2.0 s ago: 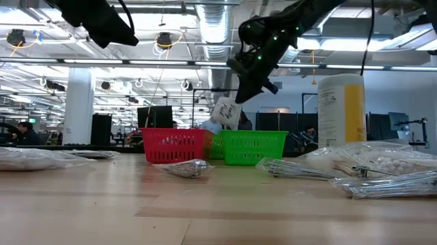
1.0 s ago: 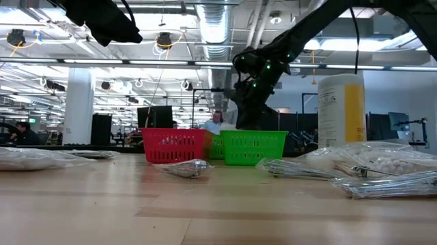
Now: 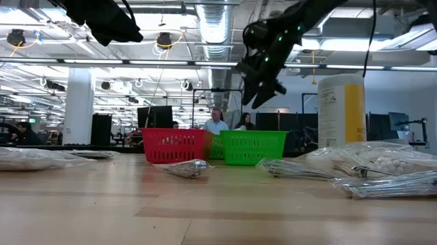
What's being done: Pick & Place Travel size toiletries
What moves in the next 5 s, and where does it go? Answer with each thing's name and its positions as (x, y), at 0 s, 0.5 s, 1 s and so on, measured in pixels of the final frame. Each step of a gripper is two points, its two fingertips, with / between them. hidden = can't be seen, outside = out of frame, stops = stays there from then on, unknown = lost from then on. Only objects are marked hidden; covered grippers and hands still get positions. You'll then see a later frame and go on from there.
clear bag of cotton swabs: (384, 160) (384, 160) (384, 160) (384, 160) (384, 160) (384, 160) (386, 161) (369, 148) (271, 60) (227, 34) (215, 33)
robot's left gripper: (143, 39)/(140, 33) (143, 38)/(141, 32) (144, 36)/(142, 30) (144, 36)/(142, 30) (145, 35)/(142, 29) (145, 35)/(142, 29) (145, 34)/(143, 28) (146, 33)/(143, 27) (156, 12)/(154, 4) (188, 32)/(190, 22) (216, 27)/(215, 10)
robot's right gripper: (243, 106)/(251, 109) (276, 88)/(280, 94) (340, 116)/(340, 121) (379, 135)/(378, 139) (384, 140)/(382, 146) (382, 139)/(379, 144) (386, 163)/(383, 165) (374, 132)/(373, 132) (276, 48)/(276, 48) (244, 18)/(244, 18) (238, 18)/(238, 18)

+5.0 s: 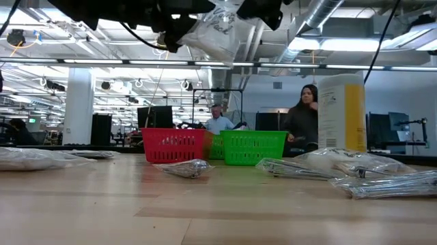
clear bag of cotton swabs: (215, 33) (212, 33) (207, 49) (203, 82) (206, 107) (209, 117) (212, 125) (213, 128) (212, 130) stops
robot's left gripper: (216, 27)/(215, 10) (216, 26)/(216, 25) (206, 43)/(206, 43) (200, 77)/(200, 77) (205, 98)/(205, 98) (211, 108)/(211, 108) (209, 112)/(211, 112) (208, 112)/(212, 113) (199, 109)/(204, 110) (190, 91)/(194, 91) (197, 80)/(201, 79)
robot's right gripper: (238, 18)/(238, 18) (234, 20)/(234, 20) (232, 29)/(233, 36) (231, 29)/(233, 38) (232, 29)/(233, 36) (233, 35)/(234, 42) (233, 33)/(234, 40) (233, 33)/(234, 40) (254, 48)/(254, 55) (300, 87)/(299, 91) (340, 132)/(342, 130)

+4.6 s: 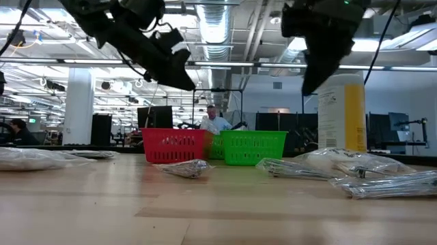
round compact mirror in plastic wrap: (382, 165) (382, 165) (382, 165) (382, 165) (382, 165) (382, 165) (382, 165) (387, 161) (375, 147) (332, 118) (276, 84)
robot's left gripper: (191, 88)/(195, 88) (198, 79)/(201, 77) (199, 76)/(203, 75) stops
robot's right gripper: (305, 95)/(305, 98) (346, 139)/(348, 137) (353, 153)/(356, 148) (348, 152)/(351, 146) (350, 153)/(351, 146) (355, 162)/(355, 154) (350, 163)/(351, 155) (360, 168)/(360, 166) (353, 155)/(353, 155) (302, 107)/(302, 107) (247, 63)/(247, 63)

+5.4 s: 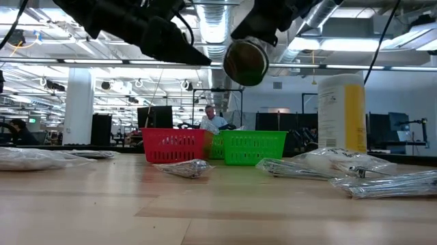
round compact mirror in plastic wrap: (246, 63) (240, 54) (238, 48) (238, 51) (232, 70) (219, 92) (215, 105) (217, 114) (220, 120) hidden hidden
robot's left gripper: (210, 63)/(210, 63) (215, 51)/(213, 52) (226, 53)/(224, 55) (227, 51)/(227, 52) (220, 73)/(220, 74) (208, 92)/(208, 92) (206, 106)/(206, 106) (207, 119)/(208, 119) (208, 117)/(210, 119) (205, 108)/(208, 111) (209, 81)/(212, 80)
robot's right gripper: (231, 39)/(231, 39) (227, 28)/(227, 28) (224, 23)/(224, 23) (224, 23)/(224, 23) (228, 42)/(228, 52) (230, 56)/(232, 64) (229, 54)/(230, 61) (230, 55)/(231, 62) (230, 55)/(232, 62) (236, 62)/(237, 69) (275, 92)/(275, 98)

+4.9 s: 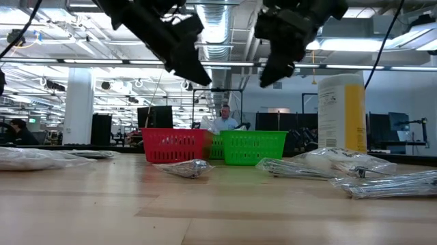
robot's left gripper: (207, 84)/(210, 84) (212, 76)/(214, 74) (213, 74)/(215, 72) stops
robot's right gripper: (261, 82)/(261, 88) (305, 123)/(306, 124) (311, 146)/(318, 147) (332, 162)/(340, 162) (339, 162)/(345, 162) (357, 153)/(362, 152) (376, 161)/(378, 159) (366, 169)/(369, 168) (355, 165)/(358, 164) (327, 157)/(332, 158) (330, 167)/(336, 167)

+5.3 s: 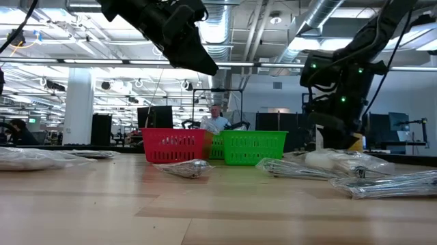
round compact mirror in plastic wrap: (305, 159) (301, 158) (300, 157) (300, 157) (300, 157) (300, 158) (300, 159) (300, 160) (298, 157) (304, 135) (285, 85)
clear bag of white cotton pads: (339, 162) (343, 162) (344, 162) (344, 162) (344, 162) (346, 162) (348, 162) (345, 162) (328, 160) stops
robot's left gripper: (215, 73)/(217, 71) (215, 73)/(217, 70) (215, 73)/(217, 70) (216, 72)/(218, 70) (216, 72)/(218, 69) (218, 70)/(220, 67) (218, 69)/(220, 66) (218, 69)/(220, 66) (218, 69)/(220, 66) (218, 69)/(220, 66) (221, 65)/(223, 62)
robot's right gripper: (332, 171)/(335, 171) (320, 157)/(320, 157) (331, 147)/(331, 147) (353, 152)/(346, 151) (349, 154)/(341, 147) (349, 170)/(342, 159) (337, 164)/(332, 154) (321, 169)/(317, 160) (315, 165)/(315, 165) (307, 124)/(307, 124) (294, 68)/(294, 68)

